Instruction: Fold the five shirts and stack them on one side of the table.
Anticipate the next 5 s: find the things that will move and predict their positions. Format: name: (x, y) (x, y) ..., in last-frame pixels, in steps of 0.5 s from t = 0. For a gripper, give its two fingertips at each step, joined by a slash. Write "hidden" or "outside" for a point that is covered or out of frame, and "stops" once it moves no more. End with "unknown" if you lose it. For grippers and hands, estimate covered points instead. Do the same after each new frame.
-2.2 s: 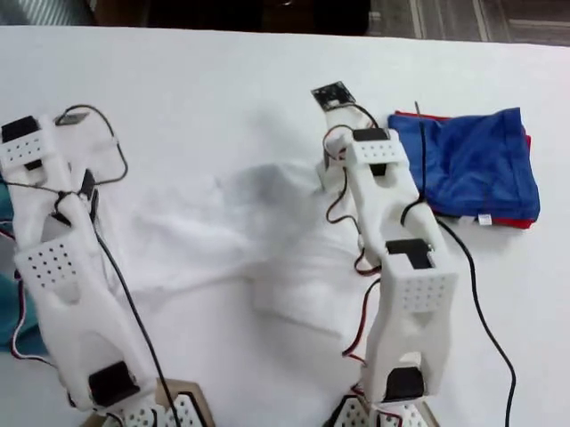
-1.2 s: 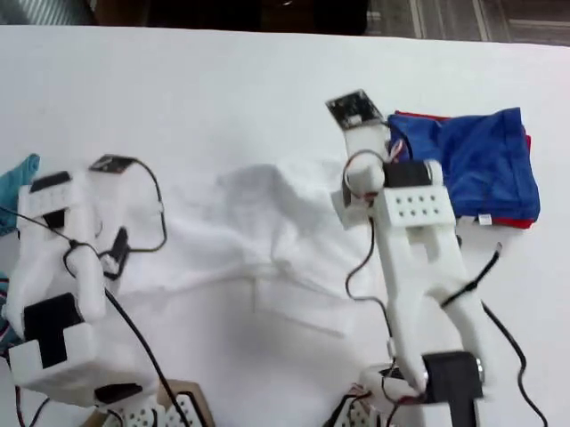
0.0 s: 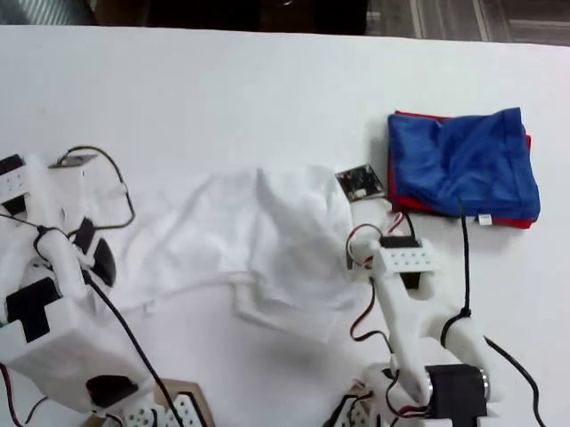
left gripper: (112, 286)/(77, 290) (118, 293)/(87, 296) (112, 290)/(96, 290) (101, 267)/(94, 266) (86, 252)/(79, 251) (98, 256)/(72, 254) (104, 231)/(74, 233) (106, 214)/(80, 219) (102, 205)/(86, 209) (95, 188)/(88, 190) (95, 178)/(87, 178)
right gripper: (365, 278)/(374, 275) (365, 278)/(374, 275) (365, 278)/(374, 275) (365, 278)/(374, 275) (365, 278)/(374, 275) (365, 264)/(383, 260) (363, 256)/(384, 251) (362, 255)/(383, 250) (361, 263)/(382, 258) (360, 270)/(380, 265) (356, 267)/(376, 261)

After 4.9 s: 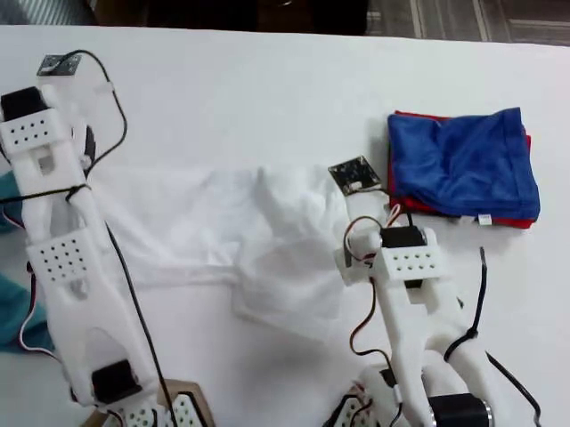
left gripper: (91, 171)/(85, 173) (112, 205)/(95, 202) (126, 235)/(102, 230) (129, 249)/(105, 246) stops
right gripper: (360, 270)/(380, 265) (339, 252)/(359, 244) (328, 249)/(345, 241) (323, 262)/(338, 255) (306, 266)/(324, 255) (290, 274)/(307, 261) (275, 282)/(290, 267) (260, 294)/(273, 277) (250, 311)/(261, 292) (254, 317)/(265, 298) (256, 308)/(269, 291)

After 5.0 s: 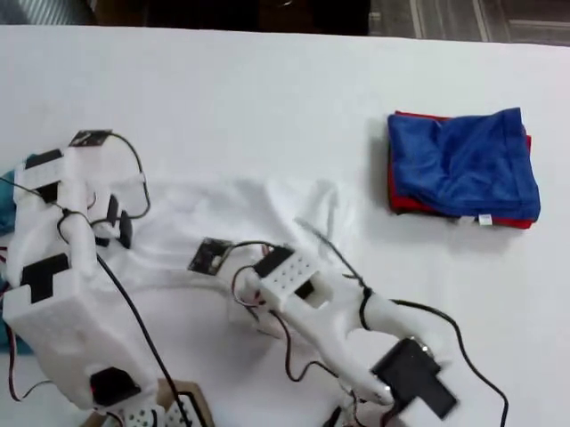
white shirt: (224, 246) (224, 246) (224, 246) (224, 246) (224, 246) (220, 236) (217, 228) stops
right gripper: (256, 308)/(269, 291) (255, 310)/(267, 293) (250, 318)/(262, 302) (250, 317)/(259, 305) (249, 315)/(255, 308) (261, 256)/(266, 251) (269, 203)/(276, 197) (275, 192)/(283, 187) (297, 210)/(308, 204) (309, 209)/(324, 201) (272, 220)/(288, 208)

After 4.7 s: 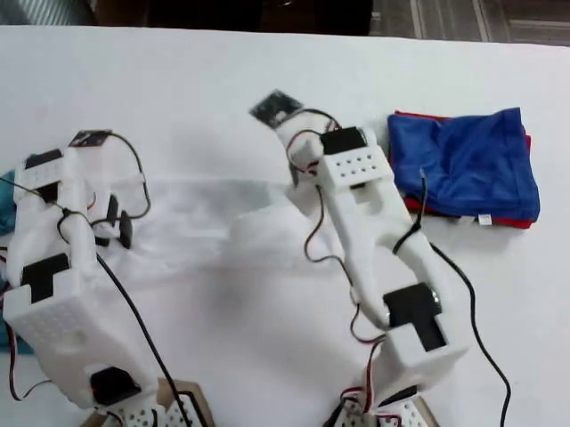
white shirt: (216, 228) (216, 228) (215, 228) (214, 228) (205, 229) (192, 231) (195, 230) (222, 227) (244, 225) (246, 226) (248, 226)
left gripper: (128, 249)/(104, 246) (128, 249)/(104, 246) (116, 243)/(88, 244) (103, 236)/(72, 242) (88, 234)/(63, 240) (71, 235)/(58, 238) (100, 228)/(94, 229) (196, 215)/(189, 213) (275, 205)/(267, 200) (290, 210)/(277, 203) (305, 215)/(288, 206)
right gripper: (308, 201)/(325, 191) (248, 233)/(263, 220) (312, 255)/(325, 245) (375, 278)/(387, 270) (409, 299)/(421, 295) (425, 320)/(435, 320) (433, 332)/(443, 333) stops

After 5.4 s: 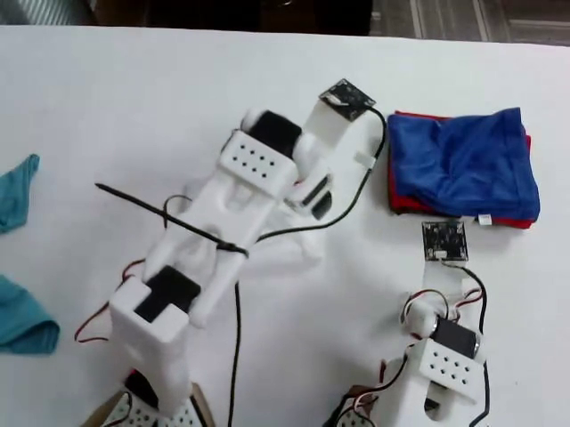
white shirt: (250, 227) (250, 227) (250, 227) (250, 227) (250, 227) (251, 228) (253, 231) (252, 233) (251, 235) (251, 234) (259, 218)
left gripper: (317, 220)/(297, 209) (185, 149)/(170, 146) (106, 238)/(95, 240) (86, 315)/(76, 318) (91, 333)/(82, 336) stops
right gripper: (433, 332)/(443, 333) (433, 332)/(443, 333) (379, 272)/(393, 268) (278, 216)/(294, 207) (214, 217)/(231, 204) (242, 240)/(253, 230) (272, 237)/(280, 231) (295, 218)/(303, 214) (306, 207)/(318, 202) (307, 201)/(318, 197) (311, 166)/(320, 163)

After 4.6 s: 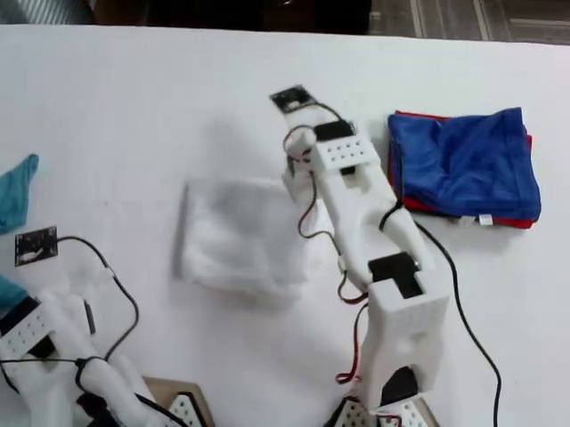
white shirt: (251, 234) (261, 213) (258, 221) stops
right gripper: (309, 198)/(318, 195) (312, 157)/(321, 155) (313, 165)/(333, 160) (302, 243)/(321, 234) (314, 234)/(333, 225) (312, 225)/(332, 217) (308, 231)/(329, 224) (308, 230)/(330, 222) (305, 229)/(329, 222) (306, 213)/(334, 206) (299, 225)/(325, 218)

